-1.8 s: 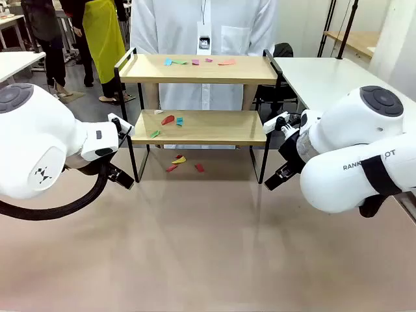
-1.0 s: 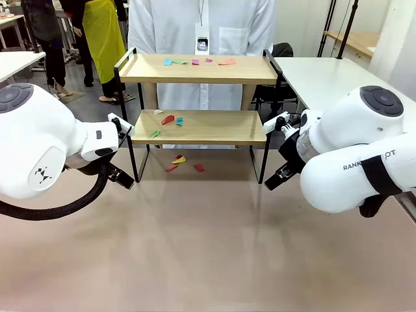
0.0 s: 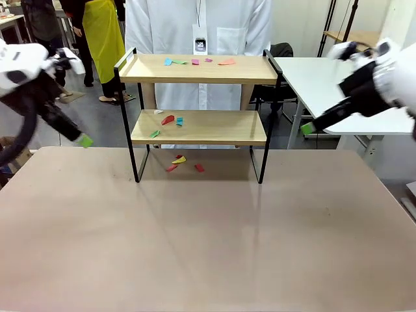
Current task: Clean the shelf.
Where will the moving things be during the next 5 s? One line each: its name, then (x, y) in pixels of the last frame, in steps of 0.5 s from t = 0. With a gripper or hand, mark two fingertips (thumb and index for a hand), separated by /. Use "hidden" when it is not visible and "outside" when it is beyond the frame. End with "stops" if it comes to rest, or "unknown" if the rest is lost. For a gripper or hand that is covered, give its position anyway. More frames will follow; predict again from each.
teal microfiber duster: hidden hidden hidden hidden hidden hidden hidden hidden (135, 110) (110, 84) (107, 74)
hand on the left: (161, 143)/(159, 149) (161, 143)/(159, 149) (161, 143)/(159, 149) (162, 143)/(160, 149) (163, 143)/(161, 149) (163, 143)/(160, 149) (163, 143)/(160, 149) (152, 136)/(153, 144) (123, 118)/(129, 129) (94, 84)/(100, 98) (100, 70)/(94, 84)
robot's left gripper: (86, 145)/(74, 128) (49, 149)/(55, 130) (48, 149)/(53, 131) (47, 140)/(51, 125) (34, 122)/(40, 108) (29, 118)/(38, 103) (26, 113)/(35, 98) stops
robot's right gripper: (326, 118)/(306, 129) (374, 108)/(367, 121) (375, 111)/(369, 123) (384, 108)/(384, 119) (396, 107)/(398, 117) (404, 101)/(405, 111) (401, 99)/(402, 108) stops

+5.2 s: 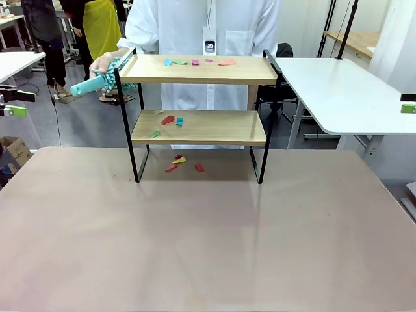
hand on the left: (104, 72)/(93, 83) (106, 72)/(94, 84) (101, 76)/(90, 87) (99, 78)/(87, 89) (97, 78)/(86, 89) (97, 78)/(85, 90) (98, 79)/(86, 91) stops
hand on the right: (242, 143)/(246, 149) (243, 143)/(246, 149) (237, 140)/(240, 147) (233, 139)/(236, 145) stops
robot's left gripper: (26, 113)/(35, 99) (26, 113)/(35, 99) (27, 112)/(35, 97) (31, 52)/(28, 42) (53, 48)/(32, 39) (79, 74)/(55, 66) (80, 75)/(57, 66) (92, 96)/(66, 87) (95, 108)/(68, 99) (91, 109)/(79, 105) (85, 105)/(83, 104)

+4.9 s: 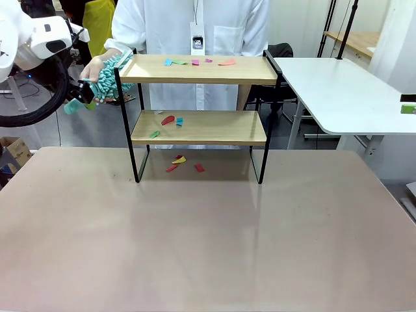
teal microfiber duster: (105, 82) (105, 86) (102, 84) (102, 85) (101, 86) (96, 91) (73, 93) (50, 114) (58, 152) (62, 166) (63, 173)
hand on the left: (95, 81)/(84, 93) (99, 83)/(87, 91) (84, 81)/(94, 102) (127, 113)/(129, 127) (161, 140)/(158, 147) (162, 142)/(159, 147) stops
hand on the right: (231, 137)/(234, 144) (231, 137)/(234, 144) (231, 137)/(234, 144) (230, 139)/(234, 146) (230, 141)/(233, 148) (231, 142)/(233, 148) (231, 142)/(233, 149) (231, 142)/(233, 149) (231, 142)/(233, 149) (227, 138)/(229, 145) (221, 132)/(223, 141)
robot's left gripper: (90, 106)/(79, 102) (81, 105)/(77, 104) (78, 103)/(74, 102) (78, 103)/(74, 102) (78, 104)/(74, 103) (78, 104)/(74, 103) (36, 101)/(32, 99) outside outside outside outside

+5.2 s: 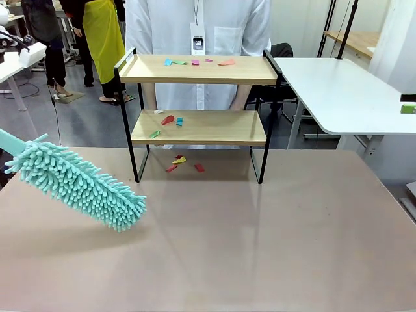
teal microfiber duster: (64, 175) (64, 175) (64, 175) (64, 175) (85, 168) (106, 160) (132, 149) (170, 131) (187, 126) (192, 127) (208, 123)
hand on the left: (164, 143)/(161, 148) (167, 142)/(164, 147) (171, 140)/(167, 146) (174, 139)/(170, 146) (170, 139)/(167, 146) (166, 140)/(163, 146) (163, 140)/(159, 146) (160, 142)/(157, 147) (162, 143)/(158, 148) stops
hand on the right: (219, 130)/(221, 139) (214, 122)/(217, 132) (210, 114)/(214, 124) (205, 106)/(210, 117) (208, 100)/(212, 110) (211, 94)/(214, 102) (220, 96)/(223, 102) (233, 126)/(237, 133) (232, 139)/(235, 146) (230, 143)/(233, 149) (230, 143)/(233, 149)
robot's left gripper: outside outside outside outside outside outside (55, 136)/(56, 133) (122, 138)/(120, 136) (142, 140)/(138, 138) (152, 142)/(148, 140) (184, 147)/(179, 146)

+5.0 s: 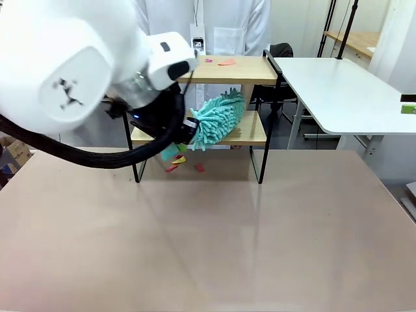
teal microfiber duster: (208, 123) (219, 120) (230, 119) (239, 119) (242, 122) (236, 123) (216, 123) (190, 123) (156, 122) (146, 118) (154, 116)
blue paper scrap: hidden hidden hidden (179, 122) hidden hidden (179, 122) hidden hidden hidden (112, 155)
robot's left gripper: (184, 147)/(179, 146) (207, 141)/(202, 141) (225, 139)/(220, 139) (236, 143)/(231, 143) (240, 152)/(235, 152) (235, 153)/(231, 153) (218, 153)/(213, 153) (190, 154)/(185, 154) (151, 152)/(145, 151) (129, 140)/(124, 139) (134, 139)/(128, 138)

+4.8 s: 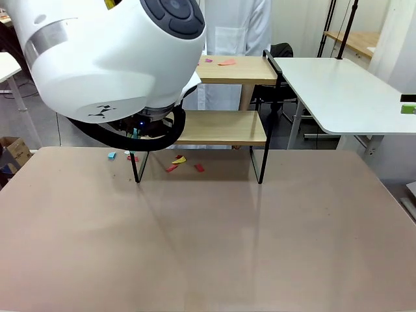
teal microfiber duster: (153, 116) (156, 116) (171, 120) (186, 124) (183, 139) (125, 178) (80, 197) (70, 198) stops
hand on the right: (231, 143)/(233, 149) (231, 143)/(233, 149) (231, 143)/(233, 149) (231, 143)/(233, 149) (231, 143)/(233, 149) (231, 143)/(233, 149) (231, 143)/(233, 149) (231, 143)/(233, 149) (221, 138)/(222, 146) (208, 132)/(209, 142) (180, 121)/(177, 131)
robot's left gripper: (136, 137)/(131, 135) (143, 138)/(138, 136) (154, 141)/(149, 140) (157, 146)/(152, 146) (136, 159)/(132, 158) (58, 182)/(56, 180) outside outside stops

